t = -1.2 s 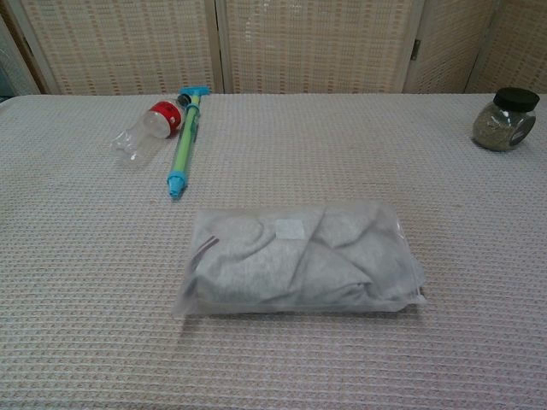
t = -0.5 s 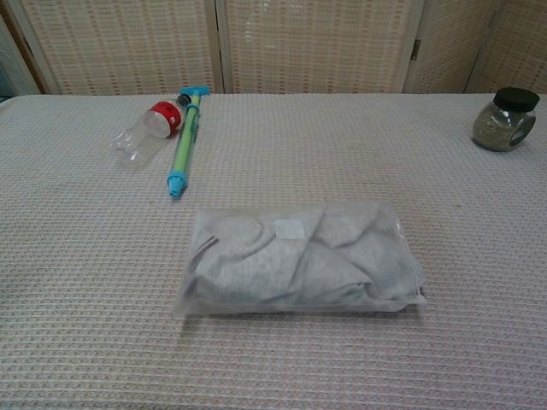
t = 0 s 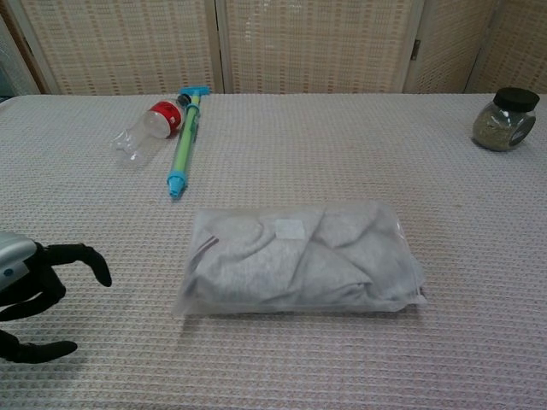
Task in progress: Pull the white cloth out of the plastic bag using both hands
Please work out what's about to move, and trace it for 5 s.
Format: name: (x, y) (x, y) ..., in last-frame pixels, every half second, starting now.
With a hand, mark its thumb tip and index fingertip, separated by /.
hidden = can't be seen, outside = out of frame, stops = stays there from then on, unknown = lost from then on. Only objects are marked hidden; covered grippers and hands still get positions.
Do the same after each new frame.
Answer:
translucent plastic bag: (300, 260) (300, 260) (300, 260) (297, 261) (291, 266) (292, 266) (290, 265) (286, 264) (277, 260) (230, 241) (162, 227)
white-grey cloth with dark stripes: (302, 260) (302, 260) (302, 260) (298, 261) (293, 267) (294, 267) (292, 266) (289, 265) (285, 261) (318, 251) (365, 243)
green and blue water squirter: (186, 141) (186, 141) (186, 141) (186, 141) (186, 141) (186, 141) (186, 141) (186, 141) (186, 141) (185, 138) (175, 132)
left robot hand: (75, 346)/(109, 284) (166, 331)/(190, 262) (195, 325)/(215, 271) (193, 300)/(203, 273) (192, 294)/(196, 284) (194, 296)/(198, 286) (191, 289)/(195, 280) (185, 279)/(189, 272) (173, 264)/(177, 256) (124, 226)/(128, 219) (54, 203)/(59, 196)
right robot hand: outside outside outside outside outside (480, 294)/(463, 253) (443, 296)/(429, 257) (396, 300)/(385, 262) (399, 281)/(392, 265) (467, 244)/(460, 236) outside

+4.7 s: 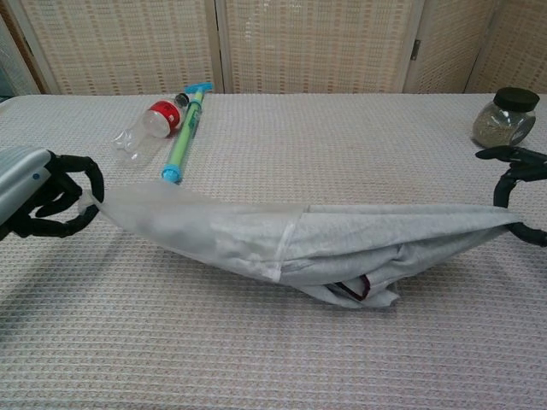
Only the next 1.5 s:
translucent plastic bag: (202, 230) (135, 225) (133, 231) (132, 235)
white-grey cloth with dark stripes: (340, 246) (382, 241) (377, 244) (374, 246)
green and blue water squirter: (185, 136) (169, 130) stops
clear bottle with red label: (150, 128) (136, 126) stops
left robot hand: (96, 208)/(100, 201) (26, 201)/(32, 193) outside outside

